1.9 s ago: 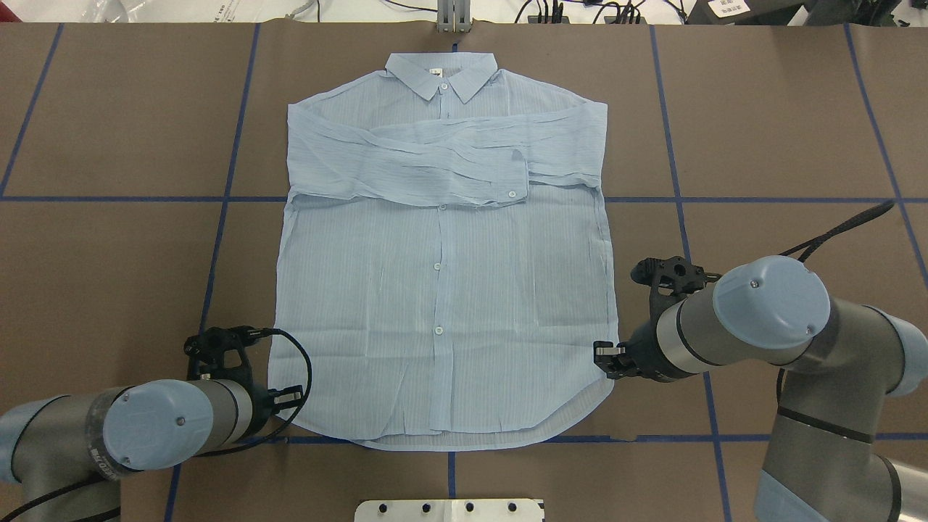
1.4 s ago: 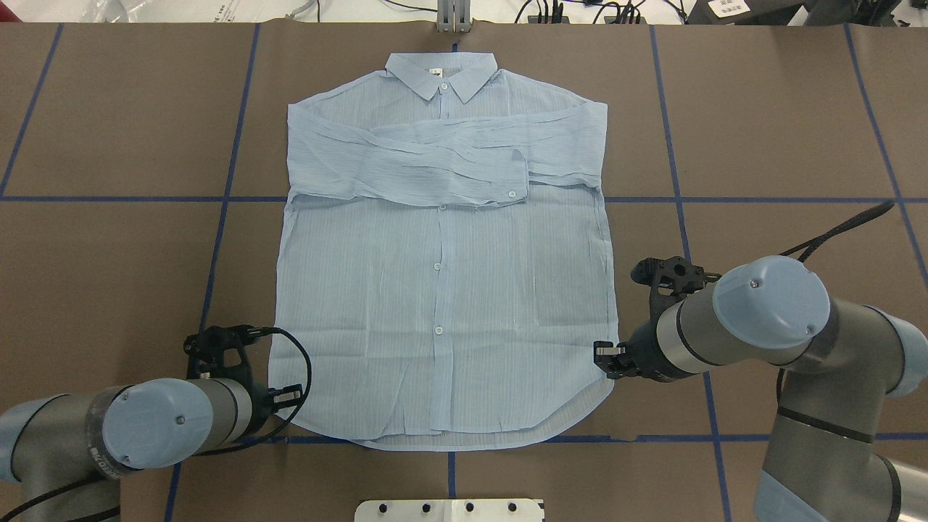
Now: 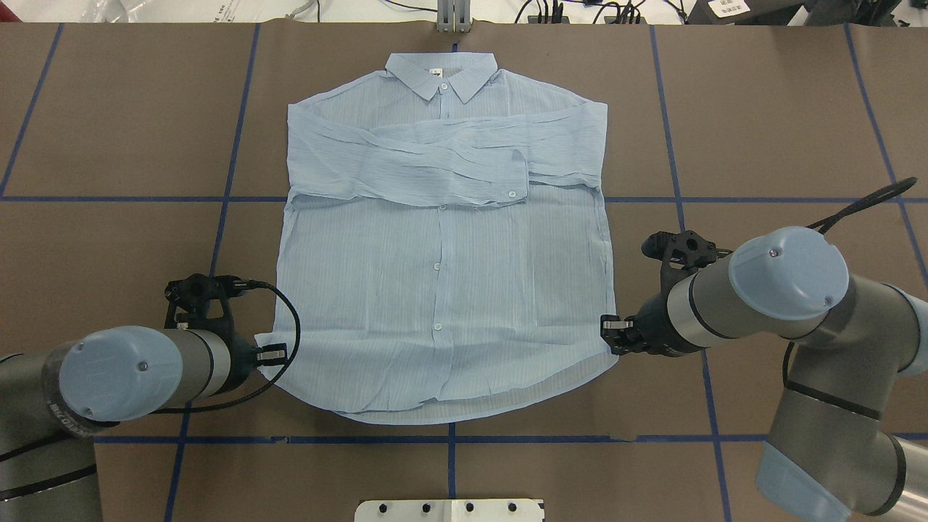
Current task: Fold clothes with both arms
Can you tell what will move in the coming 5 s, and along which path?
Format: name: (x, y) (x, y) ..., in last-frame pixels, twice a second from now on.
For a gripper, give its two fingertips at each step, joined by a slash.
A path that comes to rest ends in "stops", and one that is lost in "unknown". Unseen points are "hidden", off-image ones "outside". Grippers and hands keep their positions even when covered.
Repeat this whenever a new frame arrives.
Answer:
light blue shirt: (444, 244) (444, 230) (445, 224) (445, 220) (447, 216) (447, 200) (447, 182) (442, 170) (439, 161) (439, 157) (440, 154)
robot's left gripper: (266, 357)/(267, 357) (262, 353)/(262, 353) (260, 357)/(260, 357) (268, 357)/(268, 357) (278, 331)/(278, 331) (266, 281)/(266, 281) (279, 211)/(279, 211) (270, 151)/(270, 151) (272, 123)/(272, 123) (272, 106)/(272, 106) (281, 101)/(281, 101)
robot's right gripper: (614, 349)/(614, 349) (622, 339)/(622, 339) (627, 334)/(627, 334) (639, 315)/(639, 315) (641, 307)/(641, 307) (648, 281)/(648, 281) (629, 209)/(629, 209) (614, 148)/(614, 148) (596, 97)/(596, 97) (591, 74)/(591, 74) (595, 75)/(595, 75)

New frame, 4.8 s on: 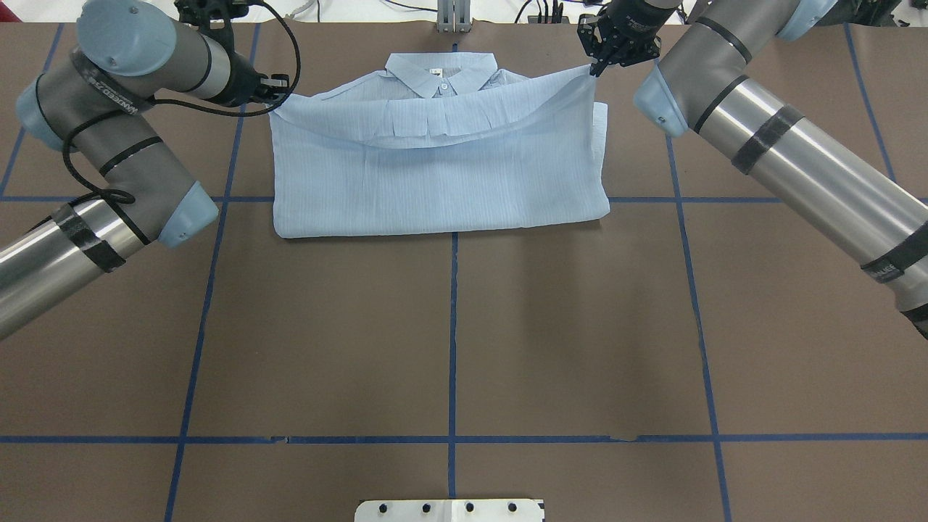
light blue shirt: (439, 154) (440, 154) (441, 154) (442, 154) (442, 154) (442, 154) (442, 154) (442, 154) (442, 154) (451, 158) (492, 198)
robot's left gripper: (278, 102)/(279, 102) (281, 101)/(281, 101) (286, 98)/(287, 98) (267, 100)/(298, 98) (251, 99)/(300, 96) (243, 101)/(292, 97) (243, 99)/(293, 94) (243, 99)/(293, 94) (242, 101)/(291, 96) stops
robot's right gripper: (594, 73)/(594, 73) (594, 76)/(594, 76) (588, 74)/(588, 74) (588, 77)/(594, 79) (572, 85)/(612, 95) (576, 150)/(623, 160) (589, 194)/(635, 202) (586, 208)/(624, 214) (604, 213)/(606, 214) (619, 220)/(619, 220) (659, 283)/(659, 283)

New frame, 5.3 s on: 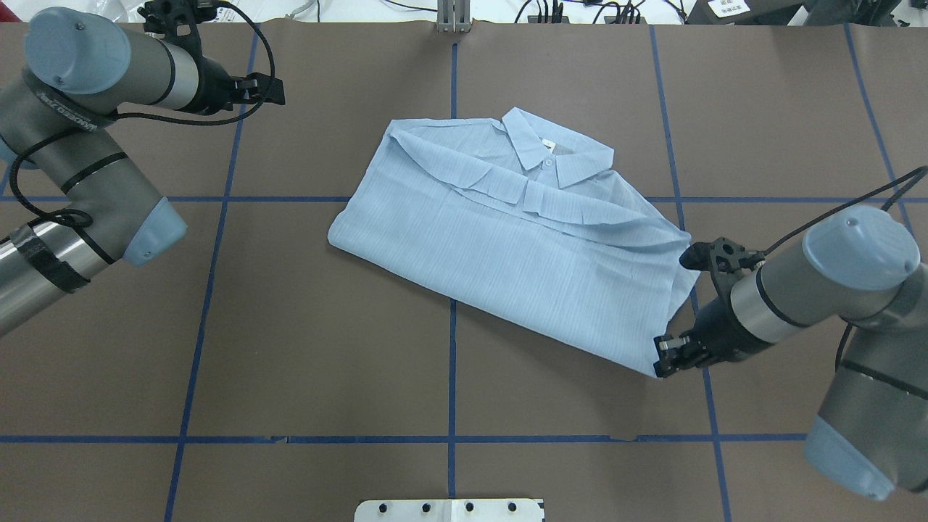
light blue shirt: (522, 232) (545, 302) (548, 319) stops
robot's left gripper: (235, 106)/(282, 101) (233, 109)/(280, 104) (241, 122)/(290, 115) (300, 191)/(347, 172) (340, 255)/(387, 232) (342, 273)/(387, 251) (345, 277)/(387, 257) (347, 280)/(386, 262) (355, 282)/(384, 270) (373, 278)/(374, 278) (372, 265)/(372, 265)
robot's right gripper: (657, 372)/(657, 372) (651, 492)/(651, 492) (639, 487)/(663, 479) (624, 372)/(676, 365) (624, 324)/(676, 321) (618, 319)/(670, 316) stops

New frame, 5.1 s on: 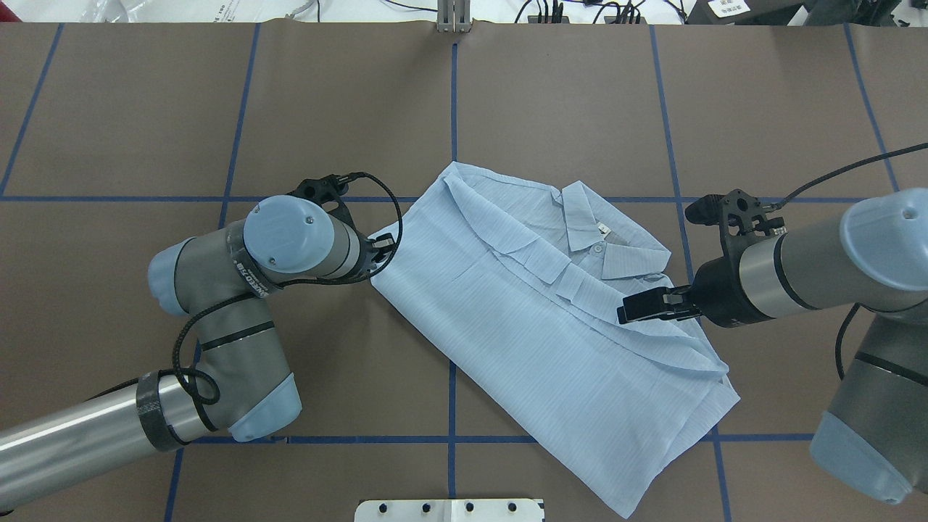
light blue shirt: (548, 320) (526, 292) (503, 264) (492, 249) stops
robot's left gripper: (372, 259)/(372, 259) (382, 185)/(382, 185) (387, 112)/(387, 112) (408, 86)/(409, 86) (401, 87)/(421, 81) (368, 102)/(412, 89) (306, 139)/(353, 125) (271, 181)/(323, 167) (279, 205)/(332, 192) (284, 211)/(337, 198) (293, 221)/(346, 208)
robot's right gripper: (620, 316)/(673, 313) (621, 313)/(674, 310) (621, 311)/(673, 308) (623, 306)/(676, 304) (622, 299)/(675, 297) (608, 293)/(661, 292) (550, 304)/(608, 298) (518, 333)/(572, 320) (525, 343)/(576, 327) (531, 350)/(581, 333) (541, 342)/(591, 324)

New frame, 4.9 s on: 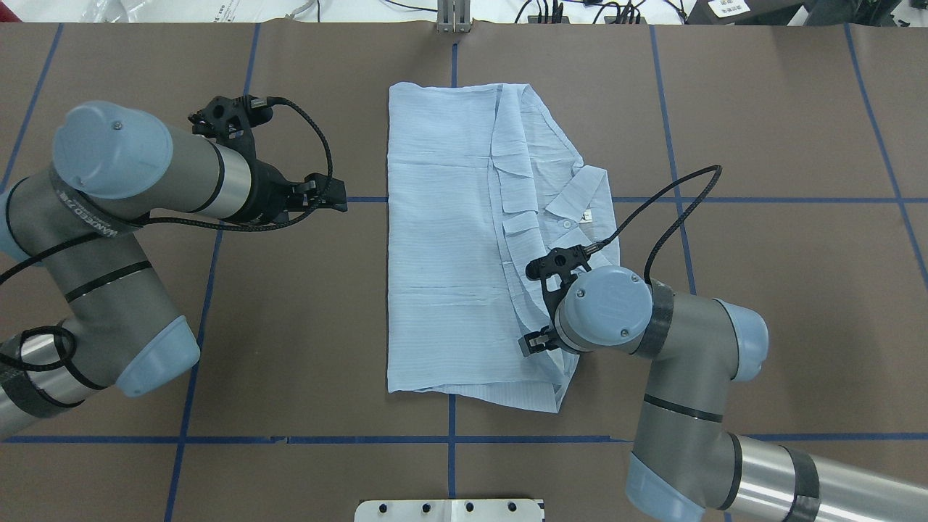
robot's left gripper: (291, 218)/(343, 206) (305, 233)/(357, 220) (311, 234)/(363, 220) (315, 233)/(368, 219) (314, 234)/(366, 220) (314, 234)/(366, 221) (315, 234)/(368, 221) (322, 233)/(375, 219) (328, 231)/(381, 217) (352, 272)/(405, 255) (383, 359)/(436, 338)
robot's right gripper: (539, 345)/(589, 327) (568, 333)/(618, 314) (626, 345)/(677, 326) (596, 318)/(647, 297) (531, 284)/(578, 261) (532, 276)/(577, 251) (547, 269)/(591, 243) (600, 249)/(644, 222) (638, 225)/(682, 198) (631, 226)/(676, 202) (644, 245)/(694, 228)

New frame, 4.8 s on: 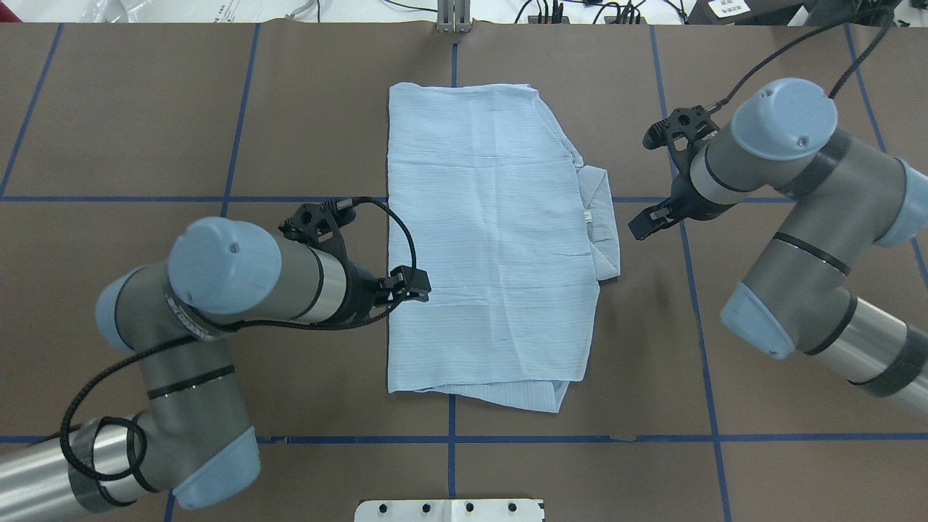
robot's left gripper: (374, 322)/(426, 302) (382, 385)/(433, 367) (380, 392)/(426, 375) (384, 391)/(425, 376) (386, 391)/(426, 377) (391, 390)/(427, 377) (392, 389)/(426, 377) (395, 383)/(422, 373) (395, 373)/(417, 364) (399, 371)/(413, 365) (407, 366)/(407, 366)
robot's right gripper: (641, 236)/(689, 215) (635, 257)/(687, 244) (624, 269)/(677, 257) (623, 270)/(677, 258) (623, 270)/(676, 259) (623, 270)/(676, 259) (623, 270)/(676, 259) (623, 270)/(676, 258) (623, 270)/(676, 259) (623, 271)/(675, 260) (611, 281)/(665, 272)

